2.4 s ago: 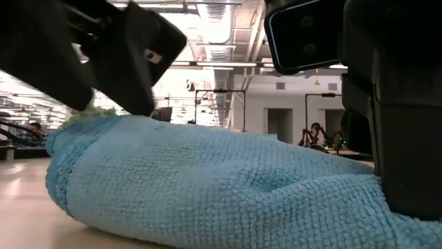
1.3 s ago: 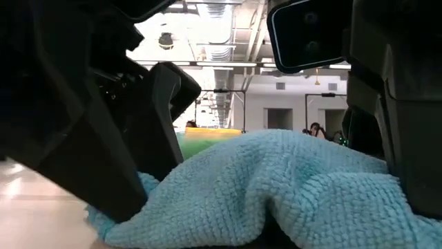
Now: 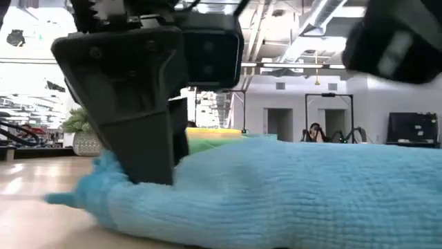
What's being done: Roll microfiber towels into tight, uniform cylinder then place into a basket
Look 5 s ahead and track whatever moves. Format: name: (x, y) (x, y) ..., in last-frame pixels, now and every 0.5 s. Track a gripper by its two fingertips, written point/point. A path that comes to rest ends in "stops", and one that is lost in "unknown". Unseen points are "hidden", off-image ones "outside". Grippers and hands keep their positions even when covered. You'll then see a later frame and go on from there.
blue microfiber towel: (269, 195) (273, 174) (259, 151) (258, 149) (257, 147) (243, 152) (230, 157) (234, 159) (244, 169) (237, 166) (229, 165)
robot's left gripper: (151, 211)/(150, 210) (166, 168)/(166, 167) (154, 113)/(155, 111) (159, 105)/(160, 104) (158, 102)/(159, 101) (165, 98)/(166, 97) (173, 95)/(173, 93) (209, 90)/(210, 89) (177, 108)/(177, 107) (167, 111)/(168, 101) (150, 121)/(152, 87)
robot's right gripper: outside outside outside/(433, 36) (398, 16)/(355, 51) outside/(330, 75) (441, 115)/(341, 136) (370, 248)/(332, 230) outside outside outside outside

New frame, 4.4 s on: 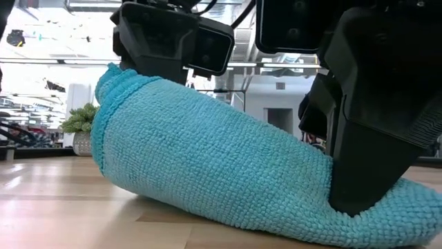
blue microfiber towel: (238, 166) (230, 165) (223, 165) (227, 168) (242, 181) (242, 188) (230, 188) (231, 183) (233, 177) (229, 175) (214, 179)
robot's left gripper: (167, 106)/(167, 103) (142, 124)/(144, 86) (158, 37)/outside (151, 40)/(99, 5) (178, 121)/(153, 120) (122, 159)/(83, 154) (105, 195)/(65, 199) (103, 201)/(63, 206) (100, 204)/(61, 208) (97, 205)/(65, 207) (96, 205)/(65, 207)
robot's right gripper: outside outside outside (333, 237)/(333, 238) (339, 236)/(337, 238) (300, 216)/(301, 219) (285, 206)/(291, 218) (321, 150)/(321, 217) outside/(326, 58) outside/(317, 42) (400, 121)/(292, 120)

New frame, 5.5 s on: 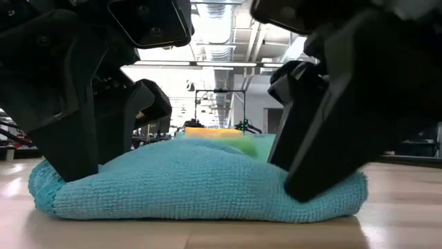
blue microfiber towel: (199, 183) (195, 182) (194, 180) (195, 177) (196, 174) (194, 173) (192, 174) (189, 175) (192, 176) (187, 177) (166, 179)
robot's left gripper: (97, 205)/(66, 207) (92, 207)/(62, 208) (96, 207)/(58, 203) (99, 207)/(28, 201) (116, 191)/(59, 184) (127, 161)/(77, 158) (108, 128)/(42, 131) (118, 122)/(43, 134) (137, 160)/(91, 181) (104, 198)/(97, 200) (44, 199)/(34, 196)
robot's right gripper: (286, 194)/(263, 182) (290, 224)/(272, 212) (290, 224)/(273, 215) (299, 231)/(266, 214) (272, 218)/(262, 205) (276, 218)/(274, 216) (259, 210)/(259, 212) (228, 191)/(231, 196) (230, 191)/(234, 197) (233, 188)/(237, 195) (246, 183)/(247, 196)

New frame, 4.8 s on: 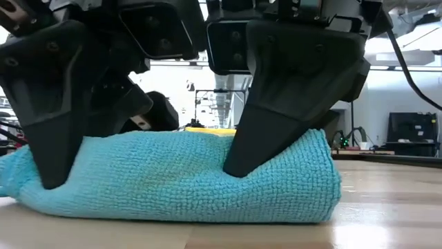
blue microfiber towel: (173, 178) (155, 181) (131, 174) (138, 172) (159, 161) (151, 162) (153, 168) (158, 168) (155, 166) (155, 170) (155, 174)
robot's left gripper: (47, 204)/(34, 203) (18, 196)/(7, 193) outside (35, 184)/(28, 180) (91, 153)/(90, 148) (88, 156)/(87, 151) (102, 163)/(102, 159) (119, 180)/(118, 160) (148, 130)/(141, 105) (167, 95)/(130, 76) (146, 180)/(111, 188)
robot's right gripper: (244, 186)/(246, 193) (263, 156)/(260, 200) (365, 83)/(327, 142) outside/(347, 41) (333, 51)/(279, 82) (271, 128)/(243, 129) (250, 200)/(238, 190) (247, 209)/(240, 200) (252, 213)/(242, 203) stops

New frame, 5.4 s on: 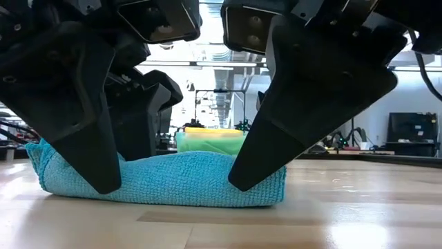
blue microfiber towel: (155, 177) (138, 180) (122, 180) (109, 176) (96, 171) (79, 171) (64, 169) (77, 160) (104, 149) (122, 141) (126, 138)
robot's left gripper: (135, 193)/(97, 203) (116, 202)/(68, 211) (71, 201)/outside (63, 202)/(16, 198) (12, 190)/outside (14, 168)/(4, 161) (8, 183)/outside (31, 148)/(25, 139) (96, 150)/(96, 143) (123, 134)/(124, 126) (133, 130)/(134, 122)
robot's right gripper: (251, 213)/(248, 207) (250, 212)/(251, 211) (214, 186)/(216, 189) (191, 150)/(193, 155) (201, 152)/(203, 158) (284, 200)/(277, 211) outside/(429, 150) (336, 19)/(329, 26) (298, 25)/(270, 50) (282, 77)/(246, 86) (251, 118)/(227, 118)

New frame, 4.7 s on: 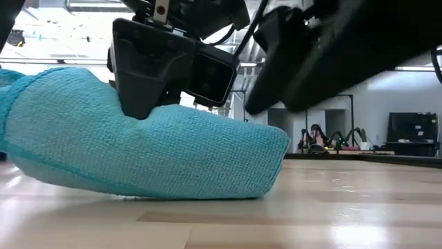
blue microfiber towel: (128, 140) (125, 140) (128, 141) (135, 136) (135, 136) (129, 137) (154, 124) (154, 114) (146, 105) (169, 118) (233, 69)
robot's left gripper: (131, 132)/(132, 124) (134, 131)/(135, 123) (148, 123)/(149, 114) (147, 120)/(148, 111) (145, 119)/(146, 110) (126, 122)/(127, 114) (153, 98)/(154, 87) (168, 69)/(169, 58) (170, 75)/(172, 56) (188, 94)/(192, 40) (195, 49)/(194, 9)
robot's right gripper: (284, 119)/(245, 116) (237, 144)/(219, 137) (239, 204)/(224, 184) (238, 190)/(229, 182) (237, 190)/(227, 184) (246, 128)/(234, 140) (243, 107)/(225, 127) (244, 124)/(234, 136) (236, 125)/(234, 128) (267, 138)/(264, 140) (302, 92)/(299, 95)

